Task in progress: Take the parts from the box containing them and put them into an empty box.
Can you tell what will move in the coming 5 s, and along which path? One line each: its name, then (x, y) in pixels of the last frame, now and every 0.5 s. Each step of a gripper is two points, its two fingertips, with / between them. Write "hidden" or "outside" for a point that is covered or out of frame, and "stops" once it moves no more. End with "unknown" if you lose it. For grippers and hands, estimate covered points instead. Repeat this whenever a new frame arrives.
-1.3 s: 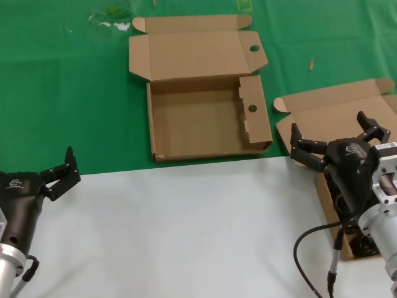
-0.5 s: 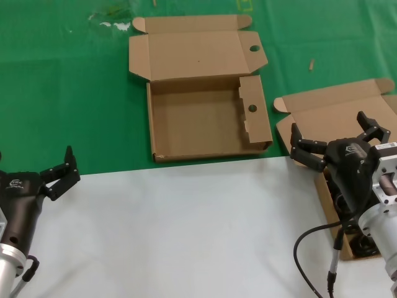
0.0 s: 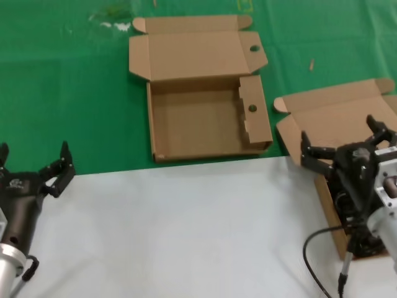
bundled black power cord: (367, 197) (367, 197) (367, 197) (367, 197) (367, 197) (367, 197) (373, 193) (350, 125) (251, 72) (197, 92) (197, 107)
robot's left gripper: (4, 145)/(62, 144) (17, 141)/(52, 141) (29, 139)/(42, 139) (33, 138)/(38, 138) stops
robot's right gripper: (304, 136)/(367, 120) (321, 186)/(367, 141) (363, 246)/(365, 181) (380, 237)/(359, 177) (382, 222)/(362, 170) (376, 216)/(363, 183) (377, 204)/(372, 191) (360, 137)/(357, 128) (247, 68)/(245, 59) (193, 98)/(191, 89) (193, 113)/(191, 104)

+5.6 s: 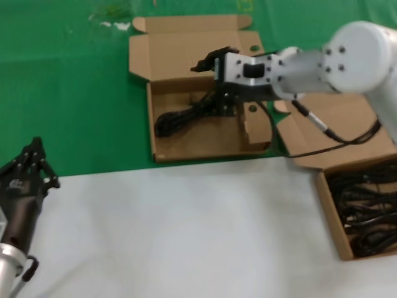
robot's left gripper: (33, 138)/(38, 138) (33, 138)/(38, 138) (28, 139)/(42, 139) (15, 142)/(54, 141) (3, 146)/(63, 145) outside/(67, 147) stops
robot's right gripper: (194, 102)/(195, 79) (201, 111)/(214, 69) (192, 117)/(218, 60) (195, 113)/(236, 59) (215, 108)/(268, 66) (250, 112)/(310, 85) (290, 127)/(353, 115) (293, 129)/(356, 117) stops

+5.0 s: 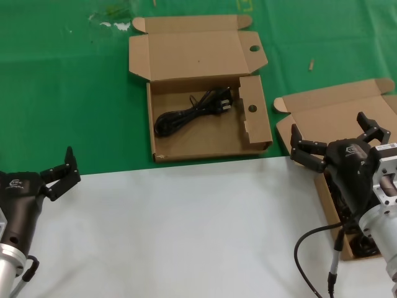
robot's right gripper: (293, 129)/(356, 117) (293, 129)/(356, 117) (293, 129)/(356, 117) (267, 141)/(332, 128) (255, 146)/(322, 134) (255, 146)/(322, 134) (255, 146)/(322, 134) (255, 146)/(322, 134) (255, 146)/(322, 134) (260, 145)/(327, 133) (269, 143)/(335, 131)

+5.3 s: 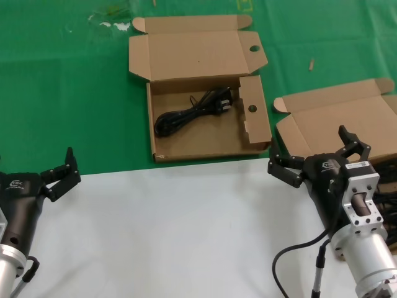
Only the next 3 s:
robot's right gripper: (274, 141)/(339, 130) (283, 139)/(348, 128) (293, 136)/(357, 126) (299, 133)/(363, 124) stops

